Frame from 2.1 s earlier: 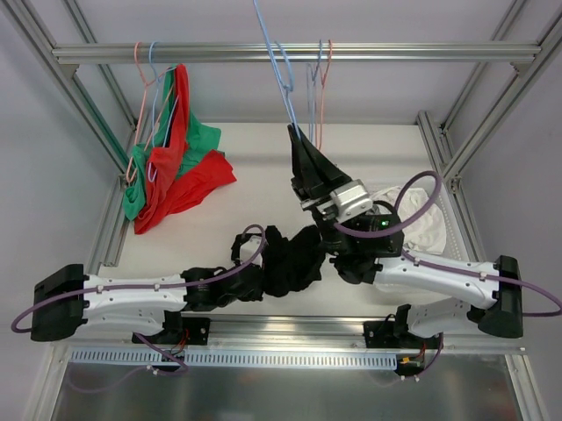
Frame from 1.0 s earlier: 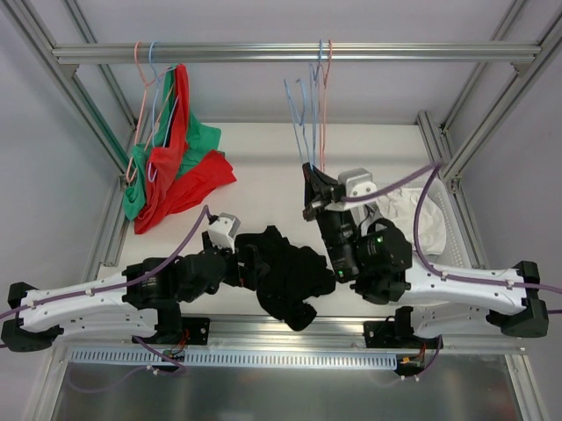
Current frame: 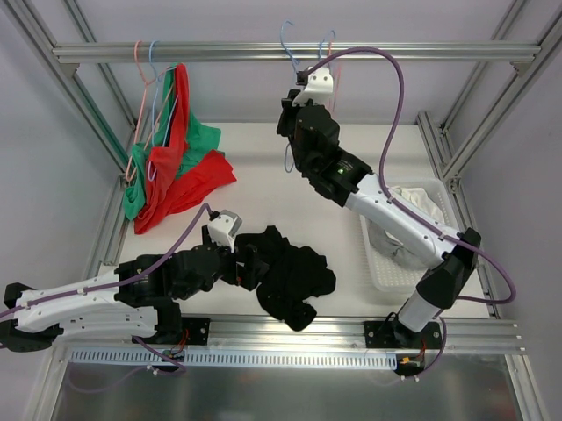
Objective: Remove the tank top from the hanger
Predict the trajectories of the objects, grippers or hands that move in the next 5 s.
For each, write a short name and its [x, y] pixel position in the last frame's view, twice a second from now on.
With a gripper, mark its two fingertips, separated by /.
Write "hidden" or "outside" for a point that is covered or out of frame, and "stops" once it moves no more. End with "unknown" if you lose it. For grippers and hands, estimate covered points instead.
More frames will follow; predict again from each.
blue wire hanger: [292, 96] [298, 108] stops
black tank top: [288, 275] [288, 275] [290, 278] [292, 281] [294, 284] [337, 257] [390, 224] [405, 219] [396, 225] stops
robot's left gripper: [239, 250]/[268, 265] [238, 251]/[267, 266] [240, 251]/[271, 264] [267, 252]/[296, 263] [295, 279]/[297, 280] [336, 242]/[339, 244] [427, 204]/[429, 206] [405, 193]/[434, 212] [330, 147]/[368, 167] [193, 135]/[234, 134] [146, 130]/[178, 123]
robot's right gripper: [288, 101]/[288, 101] [291, 114]/[291, 114] [286, 122]/[319, 125] [353, 201]/[382, 187] [375, 252]/[397, 231] [420, 253]/[444, 238] [489, 263]/[507, 246] [468, 255]/[491, 240] [443, 243]/[469, 231] [347, 240]/[371, 220] [319, 260]/[337, 235]

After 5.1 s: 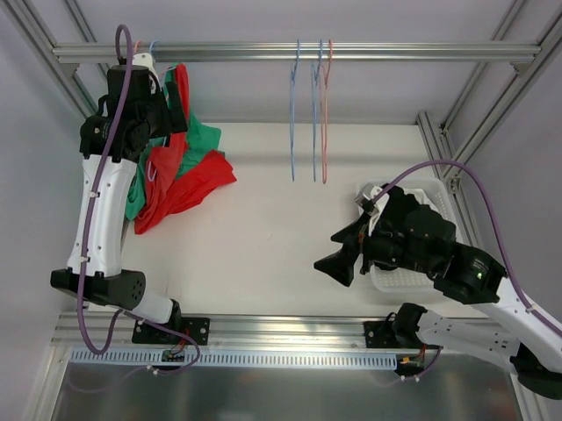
blue wire hanger: [160, 114] [158, 114] [159, 114] [161, 113] [174, 109] [173, 110] [191, 168] [214, 239] [219, 259] [227, 244] [228, 191]
red tank top: [179, 171] [179, 171] [179, 171] [180, 171] [185, 169] [189, 165] [197, 199] [208, 231] [211, 239] [227, 225] [250, 223]
robot's left gripper: [152, 124]/[182, 120] [155, 117]/[181, 115] [148, 116]/[179, 114] [161, 119]/[177, 118] [176, 111]/[176, 111] [176, 110]/[176, 110] [192, 173]/[192, 173] [214, 268]/[215, 268] [218, 273]/[218, 274] [220, 269]/[220, 269] [219, 229]/[219, 229]
robot's right gripper: [315, 263]/[331, 238] [312, 262]/[328, 235] [302, 263]/[318, 237] [301, 264]/[317, 238] [299, 265]/[315, 239] [297, 263]/[312, 237] [290, 259]/[305, 233] [267, 237]/[288, 219] [267, 224]/[267, 224] [332, 189]/[332, 189] [342, 200]/[342, 200]

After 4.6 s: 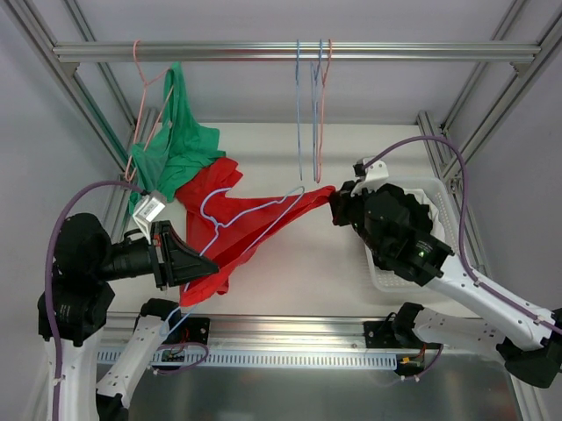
blue wire hanger: [228, 241] [228, 183] [248, 118] [219, 154] [243, 156] [264, 110] [268, 107] [281, 109] [269, 109] [270, 109] [277, 109]
red tank top: [230, 223] [253, 223] [279, 254] [287, 269] [288, 270] [288, 270] [288, 270] [287, 270] [286, 268] [301, 263] [352, 244]
green tank top: [173, 149] [178, 154] [198, 179] [202, 180] stops
robot's left gripper: [219, 265]/[220, 265] [216, 217]/[216, 218] [252, 145]/[252, 146] [219, 177]/[220, 177] [251, 165]/[251, 165] [272, 103]/[273, 103] [268, 119]/[284, 117] [185, 171]/[218, 163] [172, 214]/[205, 213] [151, 226]/[184, 221] [145, 227]/[178, 220]
robot's right gripper: [329, 192]/[329, 192] [349, 203]/[349, 203] [358, 230]/[358, 230] [311, 277]/[331, 262] [315, 269]/[336, 255] [315, 268]/[336, 255] [313, 270]/[334, 256] [289, 274]/[314, 257] [285, 266]/[286, 265] [296, 244]/[297, 243] [353, 212]/[354, 211]

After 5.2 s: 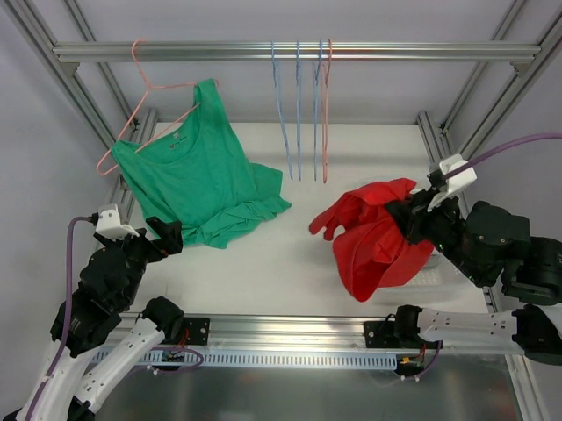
blue wire hanger: [280, 109] [272, 109] [271, 109] [277, 109] [272, 109] [268, 109] [269, 109] [280, 109] [279, 109] [275, 109] [274, 109]
red tank top: [378, 235] [413, 225] [406, 236] stops
pink wire hanger: [152, 111] [152, 111] [152, 111] [152, 111] [152, 111] [156, 113] [161, 114] [159, 114] [160, 120] [168, 148] [191, 195]
green tank top: [202, 177] [202, 177] [202, 177] [202, 177] [202, 177] [204, 178] [207, 179] [209, 183] [210, 185] [213, 194] [223, 205]
robot's left gripper: [144, 228]/[178, 221] [144, 228]/[177, 221] [144, 228]/[177, 221] [145, 210]/[181, 203] [84, 143]/[125, 122] [129, 108]/[164, 101] [151, 109]/[163, 107] [159, 114]/[160, 114] [156, 98]/[157, 97] [165, 142]/[165, 142] [193, 201]/[194, 202]
robot's right gripper: [389, 199]/[390, 198] [444, 176]/[446, 176] [416, 204]/[417, 204] [385, 219]/[413, 227] [409, 199]/[445, 208] [354, 234]/[371, 222] [354, 244]/[369, 226] [355, 244]/[369, 226] [354, 241]/[369, 223] [354, 241]/[367, 221] [337, 247]/[345, 227]

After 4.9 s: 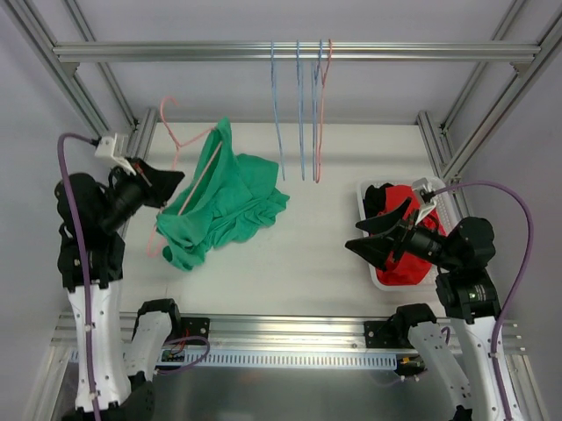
pink wire hanger: [181, 175] [221, 254] [228, 266] [228, 266] [221, 217] [211, 135] [194, 93] [166, 128] [194, 116] [222, 105] [240, 103]
green tank top: [219, 199] [234, 223] [237, 225] [238, 225] [239, 235] [239, 239] [241, 251] stops
robot's left gripper: [182, 171]/[182, 171] [221, 257]/[221, 257] [226, 275]/[226, 276] [226, 275]/[226, 275] [206, 237]/[207, 238] [199, 159]/[198, 160] [193, 127]/[193, 128] [176, 193]/[176, 193] [195, 155]/[195, 155] [230, 101]/[230, 101] [246, 100]/[246, 99]
robot's right gripper: [346, 242]/[356, 224] [284, 283]/[296, 258] [283, 242]/[296, 232] [307, 222]/[307, 222] [324, 202]/[324, 202] [289, 238]/[289, 238] [289, 267]/[289, 267] [262, 265]/[284, 247] [265, 262]/[290, 241] [270, 279]/[292, 257] [254, 302]/[274, 277]

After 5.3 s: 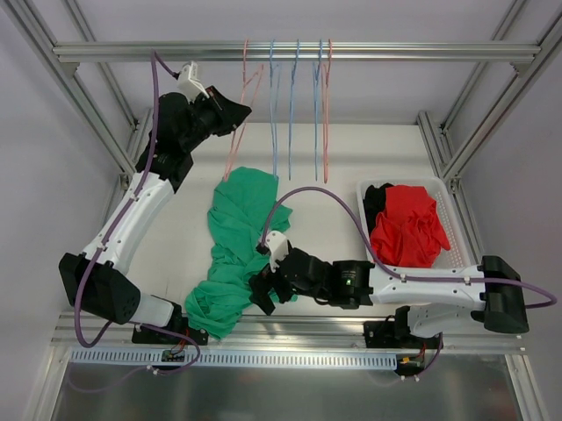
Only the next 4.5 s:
green tank top: [241, 252] [241, 252] [241, 252] [235, 259] [257, 280] [342, 237] [433, 195] [412, 227] [404, 240] [400, 239]
robot's left gripper: [248, 108]/[250, 108] [189, 130]/[218, 121] [129, 198]/[161, 189] [137, 217]/[172, 209] [135, 221]/[170, 213] [131, 223]/[166, 214] [131, 223]/[165, 214] [135, 223]/[169, 215] [139, 222]/[173, 214] [143, 221]/[178, 215]
robot's right gripper: [250, 298]/[271, 273] [246, 286]/[263, 257] [252, 272]/[259, 243] [244, 268]/[245, 262] [270, 279]/[270, 279] [354, 214]/[355, 214] [470, 169]/[471, 169] [442, 197]/[443, 197] [432, 207]/[433, 207] [406, 225]/[406, 225]

